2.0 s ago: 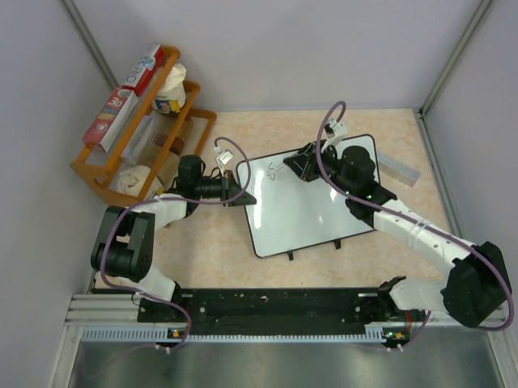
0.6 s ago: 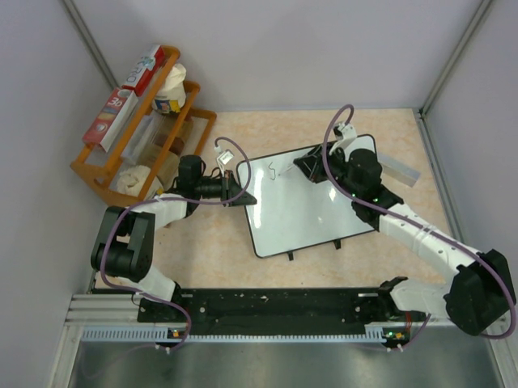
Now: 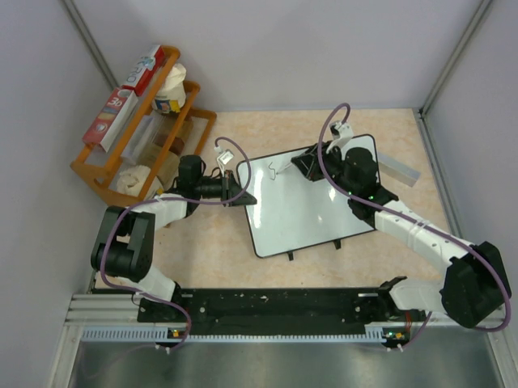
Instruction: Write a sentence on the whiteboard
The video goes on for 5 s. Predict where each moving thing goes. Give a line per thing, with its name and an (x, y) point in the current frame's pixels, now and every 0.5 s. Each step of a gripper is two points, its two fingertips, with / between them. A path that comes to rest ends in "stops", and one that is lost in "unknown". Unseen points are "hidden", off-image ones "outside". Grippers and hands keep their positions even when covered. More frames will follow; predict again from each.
white marker with black cap: (298, 159) (297, 157) (298, 157) (300, 156) (304, 154) (304, 153) (302, 152) (301, 155) (302, 159) (304, 160) (309, 155)
robot's right gripper: (293, 158)/(295, 157) (293, 155)/(295, 155) (294, 155)/(296, 155) (297, 155)/(299, 154) (301, 153)/(303, 153) (298, 151)/(300, 151) (297, 151)/(299, 150) (296, 154)/(298, 153) (297, 158)/(299, 158) (300, 160)/(301, 160) (306, 154)/(308, 154)

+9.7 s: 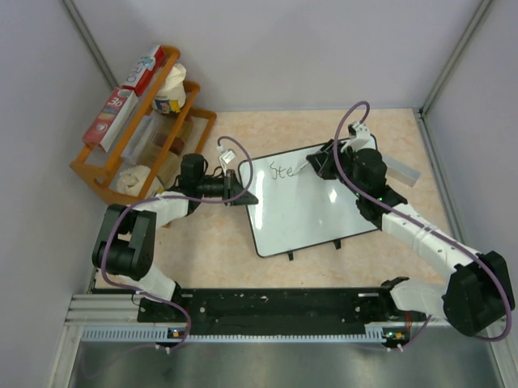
robot's right gripper: (309, 156)/(311, 156) (315, 153)/(317, 153) (312, 149)/(314, 149) (311, 150)/(313, 150) (311, 149)/(313, 149) (311, 152)/(313, 152) (310, 161)/(312, 161) (311, 158)/(312, 158) (312, 147)/(314, 147) stops

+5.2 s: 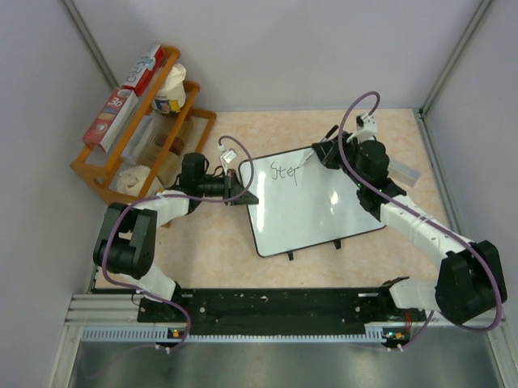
white marker with black cap: (318, 146) (318, 148) (316, 149) (320, 149) (332, 148) (336, 149) (333, 149) (330, 148) (330, 147) (329, 148) (328, 151)
robot's right gripper: (314, 144)/(316, 145) (314, 145)/(316, 145) (312, 149)/(314, 149) (310, 149)/(311, 149) (329, 143)/(331, 143) (334, 146)/(336, 146) (329, 147)/(331, 147) (325, 144)/(326, 144) (327, 142)/(329, 142) (324, 145)/(326, 145) (325, 149)/(327, 149)

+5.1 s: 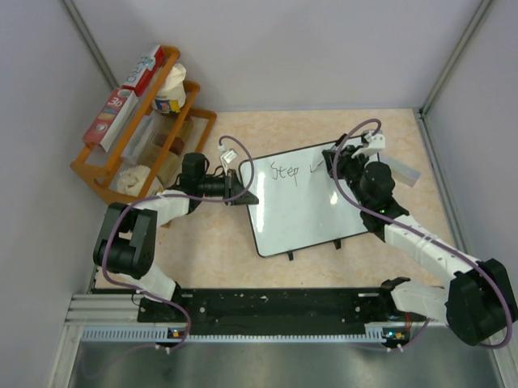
robot's right gripper: (325, 150)/(327, 150) (327, 148)/(329, 148) (327, 141)/(329, 141) (326, 142)/(328, 142) (328, 141)/(330, 141) (328, 145)/(330, 145) (329, 153)/(331, 153) (329, 147)/(331, 147) (328, 145)/(330, 145) (327, 144)/(328, 144) (330, 140)/(332, 141)

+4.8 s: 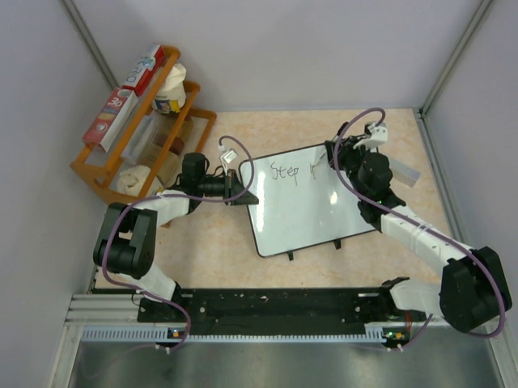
white marker with black cap: (330, 144) (333, 144) (334, 150) (336, 151) (338, 147) (341, 150) (339, 163) (339, 169) (342, 170) (334, 172) (331, 176)
robot's left gripper: (258, 201)/(258, 201) (258, 201)/(258, 201) (258, 201)/(258, 201) (258, 201)/(258, 201) (258, 201)/(258, 201) (250, 205)/(257, 212) (228, 179)/(247, 193) (311, 175)/(323, 192) (332, 191)/(333, 191) (311, 193)/(311, 194) (303, 204)/(303, 204)
robot's right gripper: (328, 141)/(330, 141) (332, 140)/(334, 140) (331, 149)/(333, 149) (335, 146)/(337, 146) (335, 141)/(337, 142) (344, 140)/(346, 140) (339, 156)/(340, 156) (332, 168)/(333, 168) (334, 169)/(335, 169) (322, 170)/(336, 159) (317, 187)/(319, 177)

